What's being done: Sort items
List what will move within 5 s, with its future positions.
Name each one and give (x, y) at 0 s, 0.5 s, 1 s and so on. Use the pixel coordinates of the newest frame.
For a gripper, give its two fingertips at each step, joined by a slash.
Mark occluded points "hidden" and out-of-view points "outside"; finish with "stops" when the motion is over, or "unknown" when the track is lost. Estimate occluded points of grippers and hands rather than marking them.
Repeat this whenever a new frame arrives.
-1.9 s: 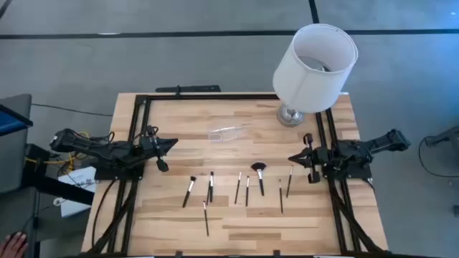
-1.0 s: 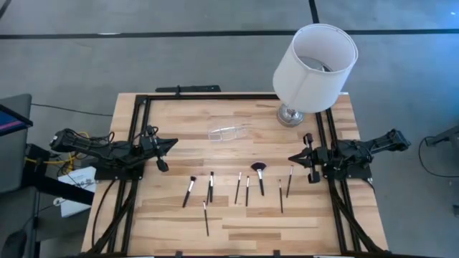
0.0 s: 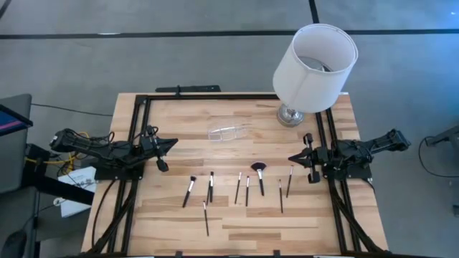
robot's left gripper: (178, 140)/(178, 140) (178, 140)/(178, 140) (178, 140)/(178, 140) (178, 140)/(178, 140) (178, 140)/(178, 140) (178, 140)/(178, 140) (178, 140)/(178, 140) (178, 140)/(178, 140) (178, 139)/(178, 140) (169, 131)/(169, 131) (171, 127)/(172, 127)

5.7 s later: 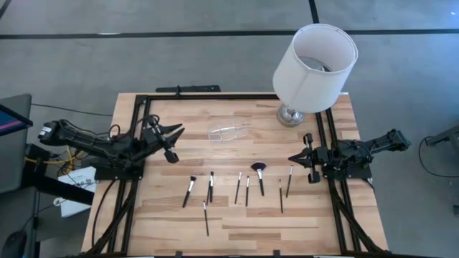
robot's left gripper: (182, 124)/(184, 127) (181, 122)/(183, 126) (185, 124)/(187, 128) (203, 138)/(204, 142) (207, 143)/(208, 146) (205, 141)/(206, 145) (203, 129)/(205, 133) (203, 133)/(205, 137) (204, 137)/(205, 141) stops
robot's right gripper: (288, 159)/(288, 159) (289, 158)/(289, 158) (288, 153)/(288, 153) (288, 152)/(288, 152) (290, 149)/(290, 149) (294, 141)/(294, 141) (278, 135)/(279, 131) (278, 157)/(282, 155) (288, 172)/(292, 171) (291, 174)/(295, 173) (294, 161)/(298, 161)

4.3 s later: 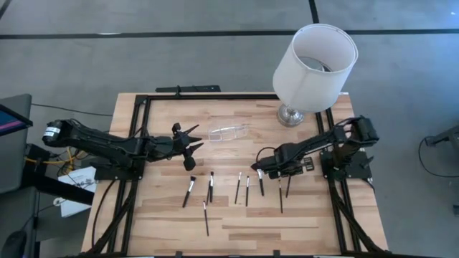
thin black makeup brush with silver ferrule: (290, 181) (294, 183) (296, 184) hidden hidden hidden (278, 170) (272, 168) stops
robot's left gripper: (202, 140)/(203, 143) (202, 139)/(204, 143) (202, 139)/(204, 143) (202, 139)/(204, 143) (202, 139)/(204, 143) (209, 148)/(210, 151) (236, 162)/(237, 165) (246, 161)/(246, 163) (238, 152)/(238, 155) (230, 141)/(230, 143) (229, 140)/(230, 142)
robot's right gripper: (290, 174)/(294, 173) (301, 165)/(305, 164) (301, 174)/(305, 175) (297, 175)/(301, 176) (297, 170)/(297, 170) (281, 163)/(282, 163) (272, 158)/(272, 158) (262, 161)/(262, 161) (267, 161)/(270, 159) (271, 165)/(273, 164) (272, 160)/(275, 158)

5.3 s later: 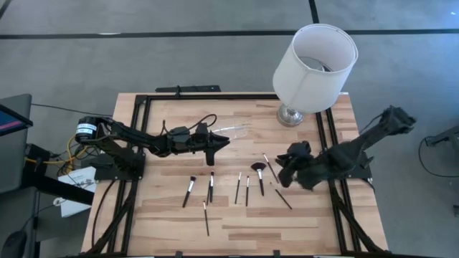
thin black makeup brush with silver ferrule: (271, 168) (271, 168) (271, 168) (271, 168) (271, 168) (271, 168) (271, 168) (271, 167) (275, 169) (268, 164) (254, 148)
robot's left gripper: (229, 139)/(230, 142) (229, 139)/(230, 142) (229, 139)/(230, 142) (229, 139)/(230, 142) (229, 139)/(230, 142) (229, 139)/(230, 142) (229, 139)/(230, 142) (229, 139)/(230, 142) (229, 139)/(230, 142) (236, 156)/(237, 159) (242, 151)/(243, 156)
robot's right gripper: (276, 160)/(278, 157) (279, 154)/(281, 152) (270, 160)/(275, 156) (272, 174)/(277, 170) (281, 164)/(285, 161) (268, 166)/(271, 162) (268, 170)/(272, 166) (269, 167)/(273, 164) (272, 164)/(272, 164) (268, 161)/(268, 161) (254, 146)/(255, 146)

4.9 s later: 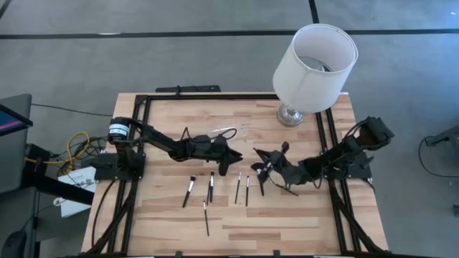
thin black makeup brush with silver ferrule: (255, 150) (248, 139) (242, 134) (239, 134) (237, 135) (235, 134) (226, 131) (203, 124) (207, 128) (211, 133) (212, 132)
robot's left gripper: (242, 155)/(243, 159) (239, 135)/(240, 143) (236, 133)/(237, 141) (234, 129)/(235, 137) (233, 127)/(234, 135) (234, 131)/(234, 131) (232, 125)/(232, 126) (206, 122)/(206, 122) (211, 125)/(212, 127) (208, 117)/(211, 123) (196, 107)/(200, 113)
robot's right gripper: (256, 150)/(256, 150) (246, 140)/(246, 140) (239, 137)/(239, 137) (238, 135)/(238, 135) (237, 135)/(237, 135) (235, 135)/(236, 134) (246, 129)/(249, 125) (253, 126)/(257, 123) (247, 136)/(250, 133) (253, 150)/(257, 141) (271, 170)/(274, 163)

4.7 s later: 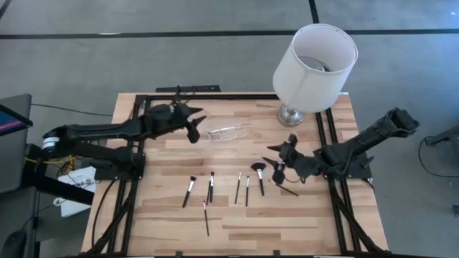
slim black fine-tipped makeup brush: (283, 188) (283, 188) (284, 187) (286, 185) (286, 186) (287, 188) (288, 190) (288, 189) (288, 188) (272, 175) (257, 163)
robot's left gripper: (202, 109)/(206, 115) (197, 109)/(200, 115) (197, 108)/(201, 114) (197, 106)/(201, 112) (198, 106)/(201, 112) (198, 106)/(201, 112) (198, 107)/(201, 113) (203, 111)/(206, 117) (206, 116)/(209, 122) (227, 149)/(228, 155) (236, 154)/(237, 159)
robot's right gripper: (263, 158)/(267, 148) (275, 180)/(277, 173) (277, 187)/(279, 181) (277, 182)/(279, 178) (277, 186)/(279, 182) (275, 188)/(277, 180) (279, 185)/(282, 179) (277, 184)/(280, 179) (279, 180)/(279, 179) (269, 174)/(269, 174) (244, 158)/(244, 158)

